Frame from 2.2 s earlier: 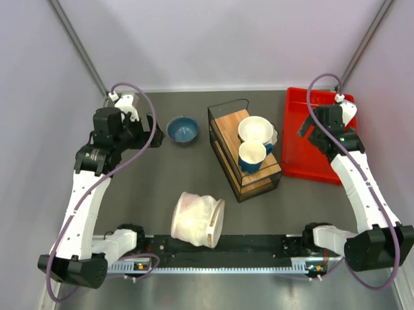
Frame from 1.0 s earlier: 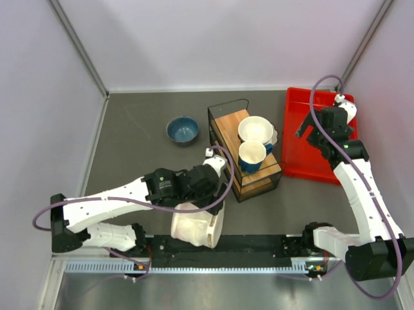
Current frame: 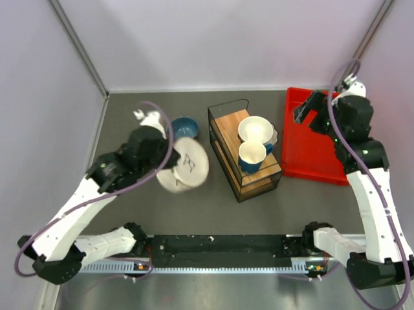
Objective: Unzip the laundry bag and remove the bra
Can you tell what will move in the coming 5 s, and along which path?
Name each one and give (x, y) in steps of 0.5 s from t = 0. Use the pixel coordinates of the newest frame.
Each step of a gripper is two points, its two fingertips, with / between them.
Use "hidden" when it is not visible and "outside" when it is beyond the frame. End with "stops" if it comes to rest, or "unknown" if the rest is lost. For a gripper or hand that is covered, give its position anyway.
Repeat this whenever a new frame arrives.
white mesh laundry bag: (182, 165) (172, 131) (161, 113) (150, 109) (144, 114) (155, 115) (181, 111) (180, 108) (179, 109) (172, 115) (162, 124)
robot's left gripper: (179, 156)/(179, 156) (172, 109)/(172, 109) (150, 104)/(150, 104) (135, 98)/(135, 98) (133, 100)/(133, 100) (140, 106)/(140, 106) (137, 115)/(152, 99) (167, 133)/(176, 117) (166, 122)/(170, 108) (164, 110)/(164, 110) (155, 111)/(155, 111)
robot's right gripper: (295, 110)/(319, 118) (233, 105)/(252, 100) (186, 112)/(205, 111) (167, 106)/(182, 108) (159, 110)/(169, 112) (170, 107)/(170, 107) (185, 99)/(185, 99) (184, 97)/(184, 97) (184, 97)/(184, 97) (183, 97)/(187, 99) (189, 107)/(200, 105)

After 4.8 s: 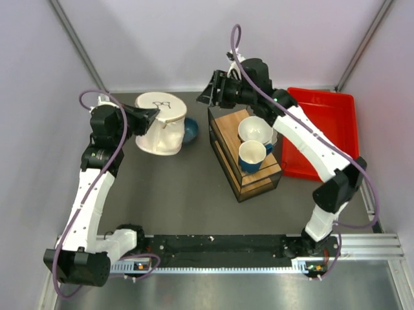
white mesh laundry bag: (160, 123) (164, 124) (160, 122) (160, 109) (157, 114) stops
robot's left gripper: (158, 110)/(158, 110) (162, 113)/(162, 113) (160, 113)/(160, 113) (160, 102)/(160, 102) (157, 105)/(157, 105) stops
robot's right gripper: (196, 101)/(207, 102) (174, 127)/(184, 125) (172, 127)/(182, 127) (166, 133)/(175, 131) (163, 131)/(171, 129) (159, 130)/(167, 129) (161, 130)/(169, 128) (166, 124)/(175, 121) (158, 133)/(167, 130) (158, 131)/(167, 128) (156, 128)/(165, 124)

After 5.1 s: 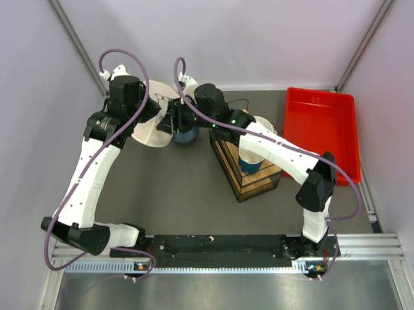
white mesh laundry bag: (156, 114) (159, 116) (163, 124) (169, 143) (166, 148) (167, 152) (164, 154) (161, 156) (166, 160) stops
robot's left gripper: (157, 106)/(157, 106) (158, 107)/(158, 107) (154, 110)/(154, 110) (154, 135)/(154, 135) (145, 145)/(159, 133) (150, 165)/(160, 148) (157, 152)/(157, 152) (151, 145)/(151, 145) (144, 155)/(154, 137) (157, 164)/(163, 149) (159, 151)/(159, 151)
robot's right gripper: (157, 128)/(165, 125) (170, 128)/(170, 128) (184, 132)/(184, 132) (176, 159)/(176, 159) (168, 164)/(168, 164) (166, 164)/(166, 164) (167, 164)/(167, 164) (178, 161)/(178, 161) (175, 166)/(175, 166) stops

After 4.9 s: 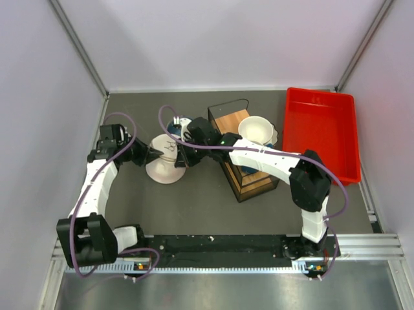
robot's left gripper: (161, 153)/(161, 153) (154, 144)/(154, 144) (142, 154)/(153, 137) (159, 162)/(162, 156) (154, 152)/(154, 152) (155, 149)/(155, 149) (147, 146)/(147, 146) (148, 149)/(148, 149) stops
robot's right gripper: (176, 166)/(176, 166) (178, 167)/(178, 167) (174, 167)/(174, 167) (173, 169)/(173, 169) (187, 167)/(187, 167) (185, 167)/(185, 167) (184, 164)/(189, 160) (169, 155)/(180, 145) (154, 164)/(162, 155) (153, 163)/(161, 155) (154, 158)/(161, 153)

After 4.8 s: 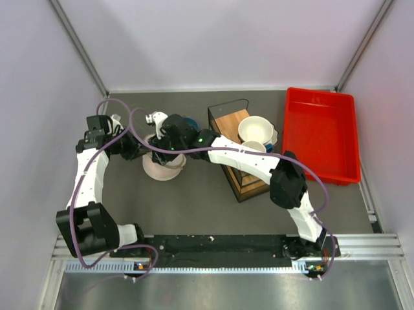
white mesh laundry bag: (163, 158) (163, 158) (163, 158) (163, 158) (162, 158) (160, 158) (161, 159) (165, 158) (170, 154) (173, 149) (160, 146)
robot's left gripper: (151, 150)/(151, 150) (150, 150)/(150, 150) (150, 151)/(150, 151) (150, 151)/(150, 151) (150, 151)/(150, 151) (134, 151)/(147, 136) (143, 138)/(152, 129) (144, 124)/(153, 117) (162, 142)/(171, 128) (166, 130)/(166, 130) (149, 129)/(149, 129)
robot's right gripper: (154, 159)/(161, 153) (154, 158)/(160, 154) (155, 156)/(161, 151) (153, 159)/(159, 154) (154, 157)/(154, 157) (168, 150)/(168, 150) (169, 144)/(169, 144) (173, 144)/(173, 144) (175, 144)/(175, 144) (174, 146)/(183, 137) (179, 128)/(190, 121)

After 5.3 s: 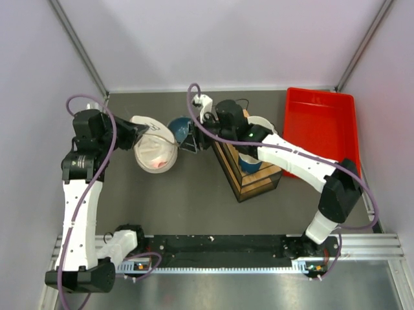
white mesh laundry bag: (154, 145) (158, 139) (160, 138) (162, 139) (162, 138) (161, 137) (158, 134) (162, 130) (158, 142) (155, 148) (154, 147)
robot's left gripper: (147, 127)/(147, 127) (153, 123)/(153, 123) (154, 123)/(154, 123) (154, 122)/(154, 122) (154, 123)/(154, 123) (148, 126)/(148, 126) (147, 125)/(147, 125) (152, 130)/(152, 130) (152, 134)/(152, 134) (148, 133)/(148, 133) (146, 132)/(146, 132)
robot's right gripper: (180, 146)/(187, 140) (179, 156)/(182, 150) (179, 153)/(181, 146) (180, 150)/(181, 145) (181, 147)/(181, 147) (184, 135)/(184, 135) (180, 135)/(180, 135) (180, 122)/(183, 116) (181, 125)/(187, 118) (165, 154)/(171, 135) (156, 142)/(156, 142)

